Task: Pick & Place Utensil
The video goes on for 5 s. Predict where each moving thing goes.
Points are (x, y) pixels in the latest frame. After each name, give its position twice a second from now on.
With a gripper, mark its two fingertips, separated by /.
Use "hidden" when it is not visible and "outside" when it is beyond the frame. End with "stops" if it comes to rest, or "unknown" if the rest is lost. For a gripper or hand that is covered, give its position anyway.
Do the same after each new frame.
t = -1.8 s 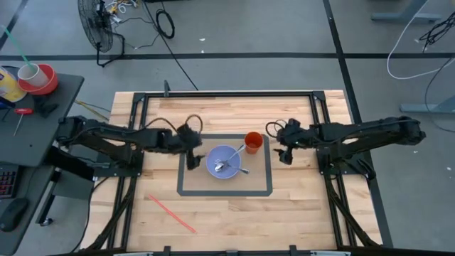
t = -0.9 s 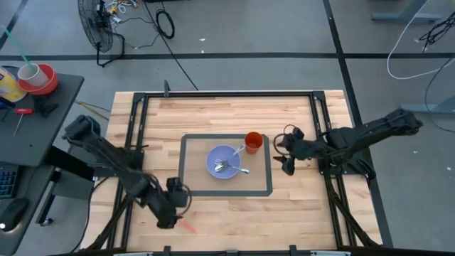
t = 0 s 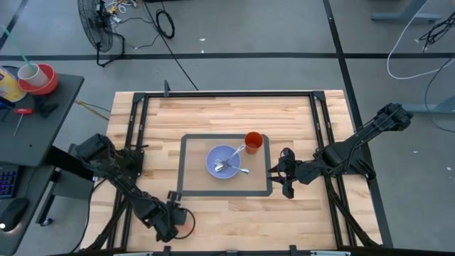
red straw: (172, 214) (173, 214) (210, 190) (239, 156) (253, 128) (255, 129) (254, 130) (251, 129) (253, 126) (257, 125) (257, 125)
robot's left gripper: (180, 213)/(178, 221) (190, 219)/(190, 219) (211, 192)/(211, 192) (243, 155)/(243, 156) (255, 122)/(255, 122) (257, 123)/(257, 124) (257, 125)/(258, 129) (249, 120)/(253, 131) (224, 116)/(227, 127) (209, 121)/(213, 131) (188, 117)/(191, 127)
robot's right gripper: (267, 179)/(268, 172) (268, 180)/(268, 175) (264, 193)/(264, 187) (262, 219)/(262, 213) (265, 218)/(265, 212) (264, 217)/(264, 211) (264, 218)/(264, 212) (263, 217)/(263, 211) (258, 207)/(259, 201) (247, 198)/(247, 193) (244, 170)/(244, 164)

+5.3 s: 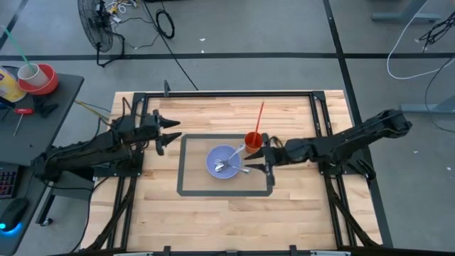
robot's left gripper: (181, 123)/(183, 133) (169, 128)/(170, 135) (169, 130)/(170, 136) (168, 127)/(169, 134) (168, 127)/(169, 133) (170, 133)/(170, 139) (173, 139)/(173, 139) (176, 141)/(177, 143) stops
robot's right gripper: (244, 166)/(243, 160) (259, 136)/(258, 131) (270, 138)/(270, 138) (290, 139)/(290, 138) (286, 145)/(286, 145) stops

